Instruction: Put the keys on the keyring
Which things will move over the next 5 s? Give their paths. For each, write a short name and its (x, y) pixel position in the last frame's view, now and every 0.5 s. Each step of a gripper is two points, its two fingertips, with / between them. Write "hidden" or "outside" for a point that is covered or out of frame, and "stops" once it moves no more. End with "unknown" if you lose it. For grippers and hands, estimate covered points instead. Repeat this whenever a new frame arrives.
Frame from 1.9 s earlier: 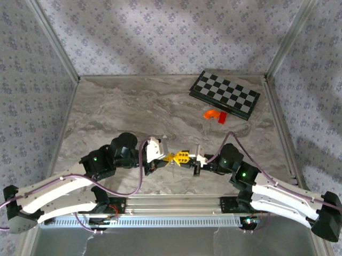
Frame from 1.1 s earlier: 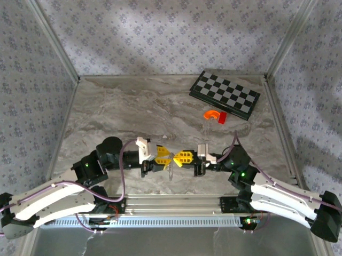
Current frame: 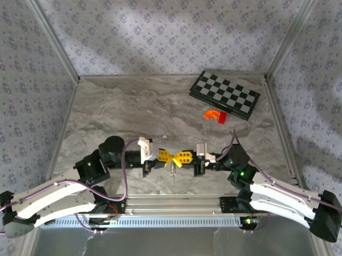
metal keyring with silver keys: (173, 167) (170, 167) (163, 164) (157, 162) (149, 158) (141, 155) stops
robot's left gripper: (172, 157)/(172, 157) (167, 158)/(167, 158) (159, 158)/(159, 158) (157, 156)/(157, 156) (146, 149)/(146, 150) (136, 147)/(136, 147) stops
robot's right gripper: (174, 159)/(174, 159) (171, 159)/(172, 149) (168, 156)/(173, 136) (182, 127)/(197, 117) (169, 144)/(184, 140) (156, 163)/(167, 158) (153, 163)/(160, 160) (150, 163)/(156, 160) (149, 163)/(154, 161) (150, 162)/(153, 161) (151, 160)/(153, 159)

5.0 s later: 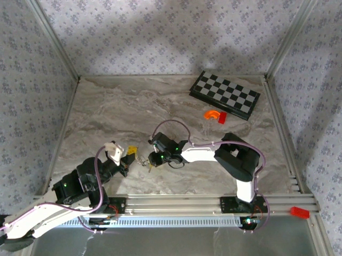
metal keyring with silver keys: (139, 156) (139, 156) (140, 156) (142, 158) (145, 159) (146, 159) stops
key with black tag: (148, 163) (148, 163) (148, 163) (163, 167) (177, 171) (183, 173) (183, 173) (183, 173) (183, 173) hidden hidden
robot's left gripper: (136, 148)/(136, 148) (136, 148)/(136, 148) (136, 148)/(136, 148) (138, 149)/(138, 150) (140, 150)/(141, 150) (141, 150)/(141, 150) (142, 150)/(142, 151) stops
robot's right gripper: (151, 160)/(153, 159) (150, 160)/(152, 159) (153, 159)/(153, 159) (172, 160)/(172, 160) (187, 171)/(188, 170) (189, 173)/(190, 172) (189, 173)/(195, 170) (186, 175)/(192, 173) (188, 176)/(191, 175) (190, 174)/(190, 174) (194, 181)/(194, 180)

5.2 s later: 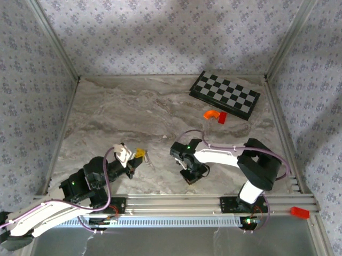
metal keyring with silver keys: (149, 159) (149, 161) (149, 162) (148, 161) (148, 161) (148, 162) (147, 162) (145, 162) (144, 161) stops
key with black tag: hidden hidden (190, 180) (190, 180) (190, 180) (190, 180) (190, 180) hidden (178, 151) hidden hidden
robot's left gripper: (144, 152)/(144, 152) (145, 152)/(145, 152) (144, 152)/(144, 152) (144, 153)/(144, 153) (144, 153)/(144, 153) (144, 153)/(144, 153) (143, 153)/(143, 153) (142, 153)/(142, 153) (139, 152)/(140, 152) (136, 151)/(136, 151) (136, 151)/(136, 151)
robot's right gripper: (193, 183)/(194, 182) (190, 182)/(195, 179) (191, 183)/(200, 178) (191, 184)/(198, 179) (192, 183)/(196, 181) (193, 184)/(195, 183) (191, 176)/(191, 176) (178, 147)/(178, 147) (180, 150)/(180, 150) (185, 163)/(185, 163) (190, 170)/(190, 170)

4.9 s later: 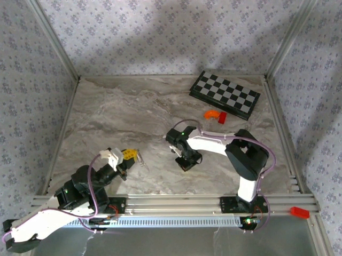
metal keyring with silver keys: (142, 159) (142, 159) (141, 160) (142, 159) (142, 159) (142, 159) (142, 159) (143, 162) (153, 163) (163, 167) (165, 170)
key with black tag: hidden hidden hidden (186, 167) (186, 167) (186, 167) (186, 167) (185, 166) (180, 161) (174, 168) (173, 172)
robot's left gripper: (136, 151)/(136, 151) (136, 151)/(136, 151) (136, 151)/(136, 151) (136, 151)/(136, 151) (136, 151)/(136, 151) (136, 151)/(136, 151) (136, 151)/(136, 151) (139, 152)/(140, 153) (150, 154)/(150, 154) (160, 163)/(160, 163) (161, 166)/(162, 166)
robot's right gripper: (189, 169)/(189, 169) (187, 171)/(194, 166) (187, 171)/(196, 168) (186, 171)/(193, 168) (187, 171)/(192, 168) (189, 172)/(192, 170) (189, 171)/(191, 170) (189, 169)/(189, 169) (182, 159)/(182, 159) (177, 165)/(177, 165) (175, 170)/(175, 170)

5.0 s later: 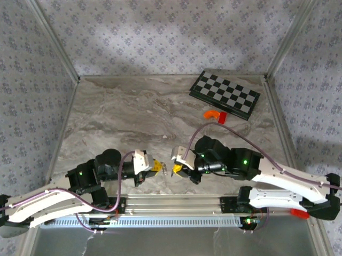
key with black tag: (173, 172) (169, 171) (166, 171) stops
robot's right gripper: (175, 170)/(175, 170) (170, 169)/(170, 168) (168, 169)/(168, 168) (168, 169)/(168, 168) (169, 169)/(169, 168) (168, 168)/(168, 168) (168, 168)/(168, 167) stops

